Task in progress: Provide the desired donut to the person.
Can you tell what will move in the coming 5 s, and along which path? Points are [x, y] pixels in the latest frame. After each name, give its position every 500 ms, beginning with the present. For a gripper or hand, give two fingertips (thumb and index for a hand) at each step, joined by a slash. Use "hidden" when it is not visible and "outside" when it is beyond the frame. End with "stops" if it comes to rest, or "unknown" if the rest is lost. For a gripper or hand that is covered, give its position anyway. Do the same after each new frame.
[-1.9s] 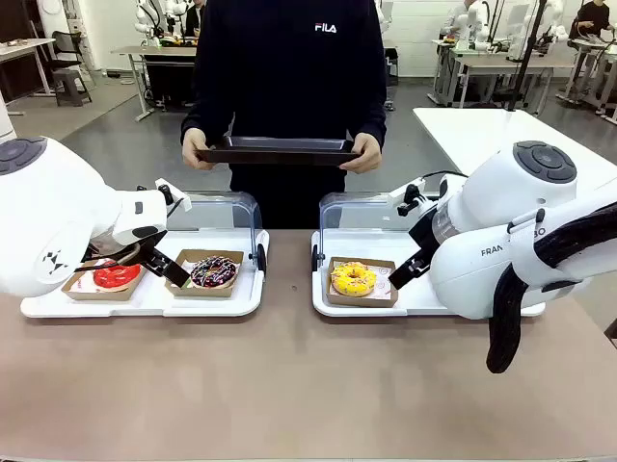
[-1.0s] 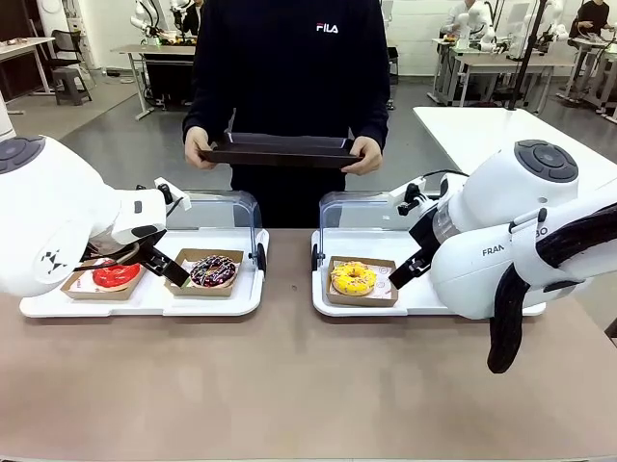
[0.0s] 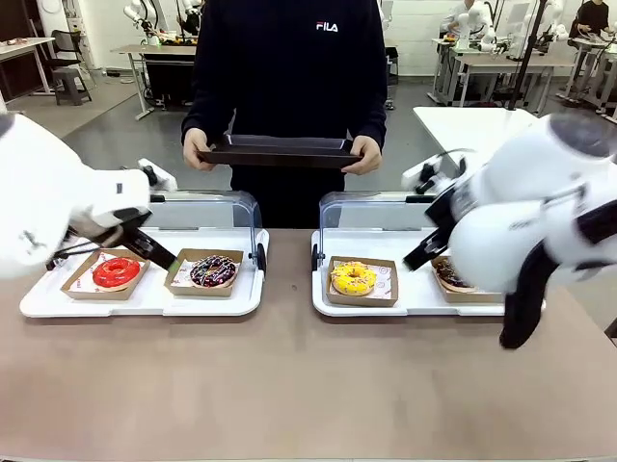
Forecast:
hand on the left: [209, 151]/[212, 167] [210, 151]/[213, 167] [210, 151]/[213, 167] [210, 151]/[213, 167] [211, 150]/[214, 167] [211, 150]/[214, 166] [211, 149]/[214, 166] [216, 153]/[219, 168] [185, 160]/[143, 161] [143, 176]/[107, 189] [140, 175]/[107, 190]
hand on the right: [352, 154]/[342, 169] [354, 153]/[343, 169] [354, 153]/[343, 169] [353, 152]/[343, 169] [353, 151]/[344, 168] [354, 151]/[345, 167] [355, 151]/[345, 167] [360, 153]/[360, 166] [363, 151]/[368, 164] [361, 150]/[366, 163] [343, 148]/[351, 157]
robot's left gripper: [174, 268]/[143, 248] [102, 256]/[83, 234] [60, 251]/[45, 229] [55, 237]/[41, 216] [51, 232]/[38, 211] stops
robot's right gripper: [438, 244]/[406, 266] [517, 225]/[502, 252] [559, 219]/[545, 246] [559, 205]/[545, 232] [561, 194]/[547, 222] [560, 189]/[546, 218] stops

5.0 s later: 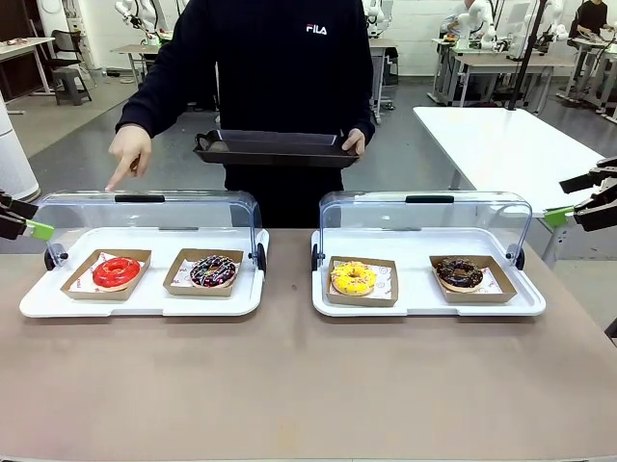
red donut in cardboard box: [107, 274] [107, 274] [107, 274] [107, 274] [107, 274] [107, 274] [107, 274] [108, 274] [105, 269] [82, 258] [41, 235]
black serving tray: [276, 148] [279, 149] [287, 148] stops
hand on the right: [343, 148]/[351, 157] [349, 145]/[357, 158] [357, 143]/[364, 157] stops
robot's left gripper: [50, 234]/[37, 213] [69, 252]/[57, 228] [70, 295]/[72, 262] [57, 296]/[73, 257] [66, 306]/[82, 270] [71, 297]/[79, 279] [73, 293]/[75, 289] [73, 297]/[74, 295] [73, 293]/[74, 292] [49, 287]/[49, 286] outside

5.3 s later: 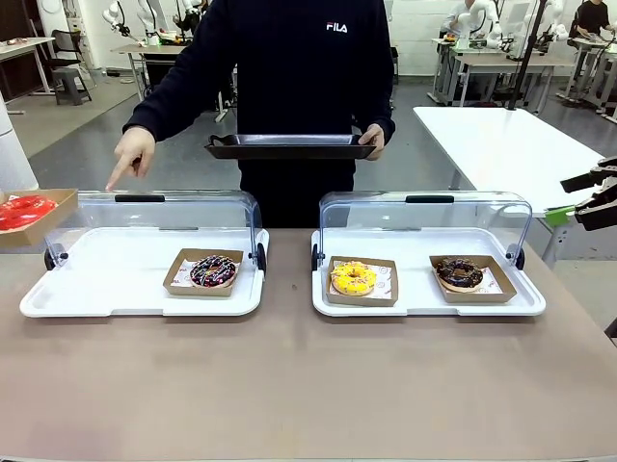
red donut in cardboard box: [24, 218] [26, 218] [26, 218] [26, 218] [26, 218] [26, 218] [31, 202] [75, 153] [165, 133] [239, 153] [246, 163]
black serving tray: [290, 146] [293, 148] [293, 150] [294, 152] [283, 170] [278, 175] stops
hand on the left: [142, 176]/[107, 190] [223, 142]/[220, 158] [214, 148]/[218, 154] [205, 154]/[219, 149] [188, 159]/[199, 172] [183, 163]/[194, 177] [182, 165]/[193, 179] stops
hand on the right: [360, 142]/[367, 157] [362, 144]/[370, 158] [369, 144]/[372, 156] [379, 142]/[376, 153] [381, 161]/[374, 172] [379, 167]/[372, 176] stops
robot's left gripper: outside outside outside outside outside outside outside [13, 165]/[14, 165] [143, 150]/[143, 150] [210, 169]/[210, 168] [212, 178]/[213, 178]

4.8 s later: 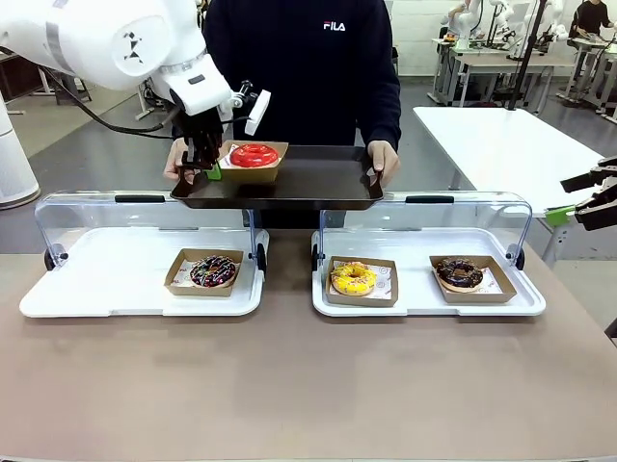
red donut in cardboard box: [250, 161] [242, 166] [238, 171] [236, 174] [236, 171] [239, 164] [242, 156] [248, 143] [252, 142] stops
black serving tray: [278, 177] [278, 177] [278, 177] [278, 177] [279, 174] [283, 166] [286, 159] [288, 148] stops
hand on the left: [178, 167]/[191, 179] [178, 167]/[191, 179] [178, 167]/[191, 179] [178, 167]/[191, 179] [182, 163]/[194, 176] [191, 155]/[200, 168] [200, 146]/[207, 161] [205, 135]/[207, 148] [207, 135]/[209, 146] [208, 136]/[213, 145] [210, 138]/[216, 145]
hand on the right: [378, 169]/[371, 178] [378, 170]/[371, 178] [378, 170]/[371, 178] [378, 170]/[371, 178] [378, 166]/[371, 175] [377, 156]/[372, 166] [376, 146]/[372, 158] [369, 133]/[371, 152] [367, 139]/[370, 153] [362, 147]/[368, 155] [362, 150]/[369, 155]
robot's left gripper: [217, 177]/[217, 176] [209, 181]/[209, 180] [199, 193]/[210, 167] [194, 189]/[207, 159] [188, 190]/[201, 162] [187, 190]/[201, 163] [187, 190]/[201, 163] [146, 175]/[158, 150] [52, 211]/[62, 187] [33, 234]/[36, 203] [29, 224]/[31, 191]

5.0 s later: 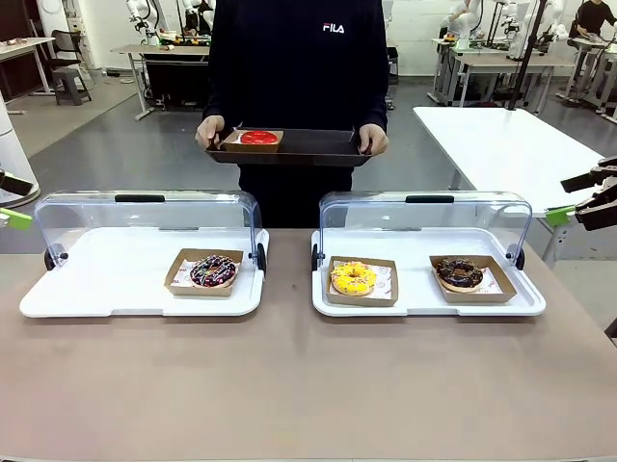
red donut in cardboard box: [254, 142] [255, 142] [256, 142] [257, 142] [261, 142] [272, 142] [275, 143] [264, 144] [257, 144] stops
black serving tray: [290, 147] [291, 147] [292, 147] [294, 147] [298, 147] [307, 148] [309, 149] [301, 149] [295, 148] stops
hand on the left: [210, 138]/[216, 145] [210, 138]/[217, 145] [211, 138]/[218, 146] [212, 144]/[215, 150] [212, 166]/[199, 167] [214, 170]/[204, 187] [214, 173]/[205, 191] [212, 171]/[205, 191] stops
hand on the right: [362, 150]/[369, 155] [362, 152]/[369, 156] [363, 153]/[371, 156] [365, 151]/[373, 156] [368, 150]/[377, 156] [377, 151]/[385, 158] [380, 152]/[388, 160] [372, 151]/[379, 158] [365, 149]/[372, 156] stops
robot's left gripper: [29, 224]/[31, 191] [28, 220]/[32, 185] [28, 221]/[32, 187] [27, 221]/[31, 186] [27, 221]/[31, 187] [27, 221]/[32, 187] [27, 221]/[32, 187] [27, 221]/[32, 187] [31, 222]/[36, 187] [122, 264]/[141, 225] [155, 284]/[170, 247]

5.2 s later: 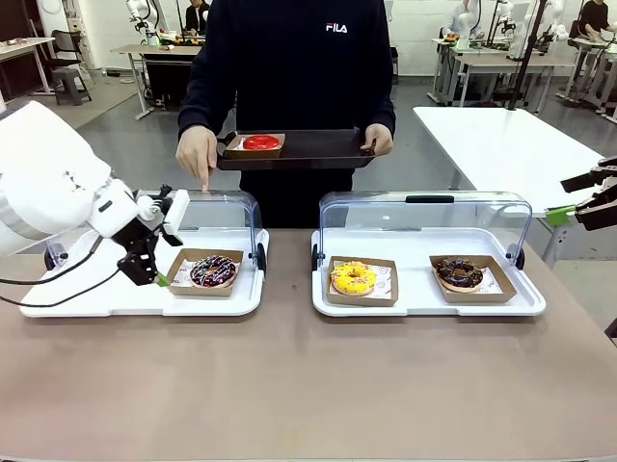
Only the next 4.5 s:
sprinkled chocolate donut in cardboard box: [205, 272] [205, 272] [205, 272] [205, 272] [206, 271] [206, 266] [207, 262] [185, 249] [157, 233] [133, 215]
hand on the left: [213, 167]/[205, 191] [213, 168]/[205, 191] [213, 168]/[205, 191] [212, 168]/[205, 191] [213, 169]/[205, 191] [213, 169]/[205, 191] [212, 170]/[205, 191] [214, 162]/[209, 180] [216, 151]/[212, 167] [214, 144]/[211, 158]
robot's left gripper: [166, 283]/[179, 246] [168, 291]/[178, 256] [168, 293]/[178, 259] [177, 290]/[183, 267] [174, 290]/[180, 272] [180, 285]/[180, 283] [181, 280]/[181, 280] [158, 284]/[158, 283] [121, 264]/[122, 263] [80, 241]/[80, 241]

